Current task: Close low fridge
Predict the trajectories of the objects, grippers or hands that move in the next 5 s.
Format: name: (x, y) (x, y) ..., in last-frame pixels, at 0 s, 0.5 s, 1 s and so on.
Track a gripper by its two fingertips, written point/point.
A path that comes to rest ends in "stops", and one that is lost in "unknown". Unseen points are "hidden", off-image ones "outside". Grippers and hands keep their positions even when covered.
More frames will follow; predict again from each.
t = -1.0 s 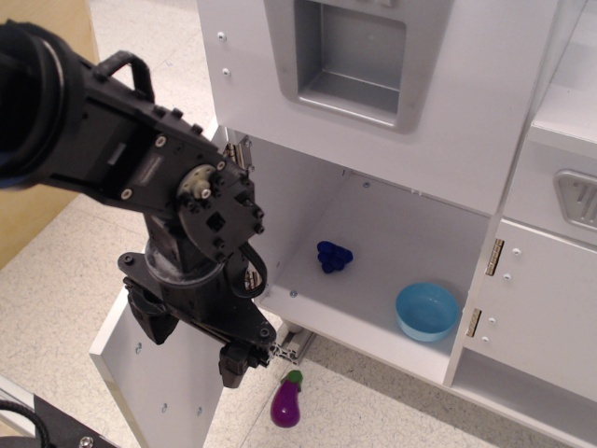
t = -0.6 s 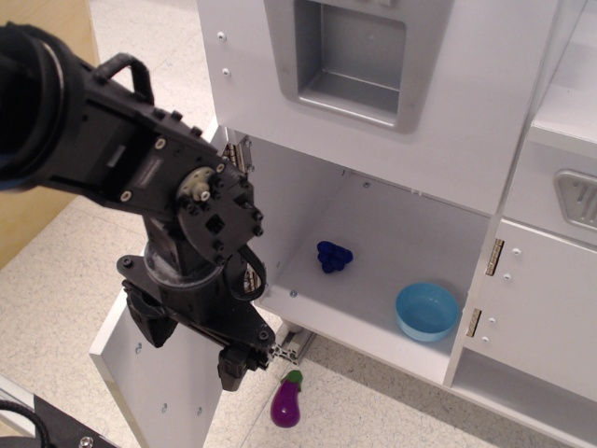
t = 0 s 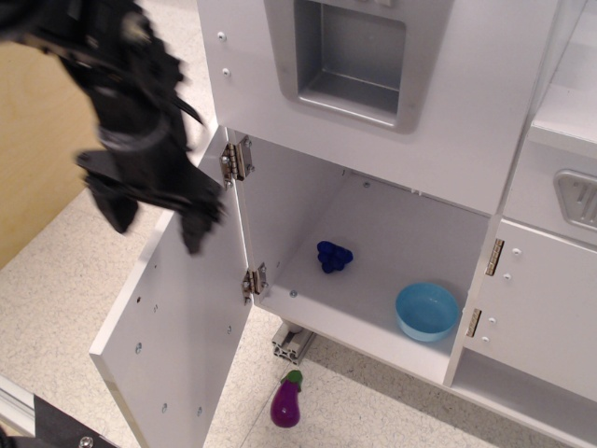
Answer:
white lower fridge door: (181, 321) (181, 321) (182, 322) (249, 326) (295, 311) (296, 311) (296, 311) (296, 311) (319, 299) (339, 278) (350, 264)
black robot gripper: (122, 231)/(193, 253) (112, 238)/(182, 255) (146, 249)/(222, 269) (204, 259)/(277, 270) (253, 252)/(330, 262) (206, 260)/(284, 272) (142, 296)/(214, 315) (185, 311)/(253, 324) (243, 313)/(310, 320) (278, 297)/(343, 301) (291, 280)/(355, 281)

